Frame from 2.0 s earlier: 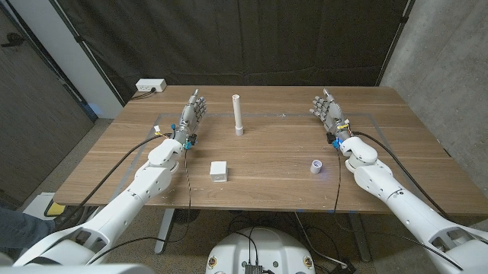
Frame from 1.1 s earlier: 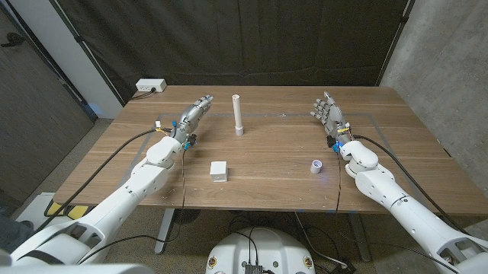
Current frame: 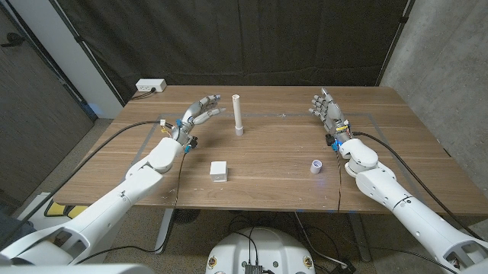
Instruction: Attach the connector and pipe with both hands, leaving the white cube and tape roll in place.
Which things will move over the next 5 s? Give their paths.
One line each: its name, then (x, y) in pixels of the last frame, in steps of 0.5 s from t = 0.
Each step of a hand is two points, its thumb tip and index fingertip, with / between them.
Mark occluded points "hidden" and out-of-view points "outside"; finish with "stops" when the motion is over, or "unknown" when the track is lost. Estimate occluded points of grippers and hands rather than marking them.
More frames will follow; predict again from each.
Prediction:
left robot hand: (226, 109)/(220, 96) (233, 112)/(228, 97) (238, 114)/(232, 101) (240, 115)/(234, 104) (240, 115)/(234, 105) (240, 115)/(234, 107) stops

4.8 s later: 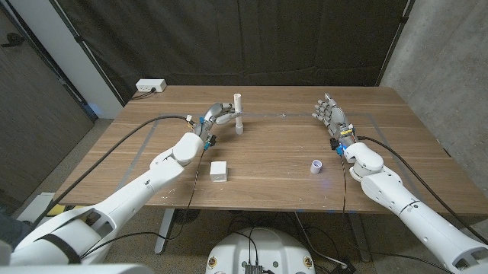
white plastic pipe: (239, 114) (238, 114) (237, 114) (237, 112) (242, 107) (247, 103) (248, 102) (248, 103) (251, 104) stops
left robot hand: (242, 113)/(236, 109) (242, 114)/(235, 110) (242, 114)/(235, 110) (242, 111)/(235, 107) (247, 107)/(240, 102) (252, 103)/(246, 99) (254, 102)/(247, 97) (253, 103)/(246, 98) (255, 104)/(249, 99) stops
right robot hand: (326, 94)/(318, 101) (326, 94)/(319, 100) (326, 94)/(320, 100) (328, 104)/(328, 101) (330, 109)/(332, 104) (332, 114)/(335, 108) (330, 123)/(332, 116) (321, 137)/(327, 126) (316, 148)/(324, 133) (312, 155)/(318, 138) (310, 158)/(315, 142)

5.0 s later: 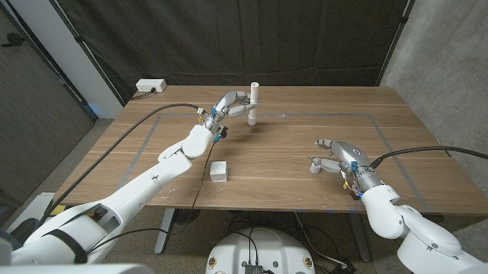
short white pipe connector: (316, 167) (316, 167) (316, 167) (316, 167) (316, 167) (316, 166) (316, 163) (315, 150) (311, 131) (303, 112) (296, 99)
right robot hand: (310, 158)/(315, 142) (310, 164)/(316, 147) (310, 168)/(318, 152) (310, 169)/(318, 155) (310, 169)/(318, 158) (311, 169)/(317, 159) (311, 166)/(317, 156) (311, 152)/(317, 143) (307, 132)/(313, 125) (300, 113)/(306, 106) (293, 100)/(299, 93)

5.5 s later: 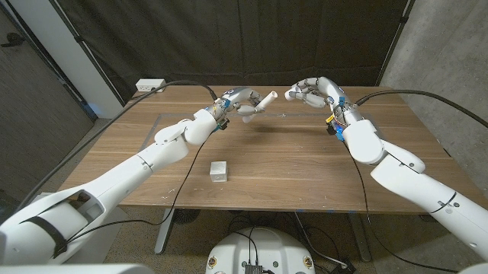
white plastic pipe: (259, 107) (263, 107) (268, 107) stops
left robot hand: (263, 110)/(258, 102) (266, 112)/(262, 103) (269, 113)/(266, 104) stops

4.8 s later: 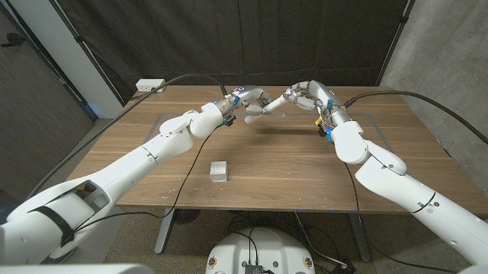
short white pipe connector: (289, 95) (289, 95) (289, 95) (289, 95) (288, 94) (288, 93) (287, 91) (285, 88) stops
right robot hand: (284, 96)/(291, 90) (284, 96)/(291, 90) (284, 96)/(290, 90) (284, 95)/(289, 90) (280, 97)/(287, 87) (278, 96)/(288, 80) (278, 95)/(291, 76) stops

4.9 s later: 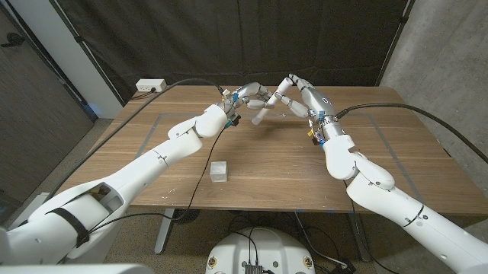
robot's right hand: (285, 83) (282, 85) (281, 87) (280, 89) (279, 91) (278, 92) (278, 93) (278, 94) (281, 91) (283, 87) (288, 79)

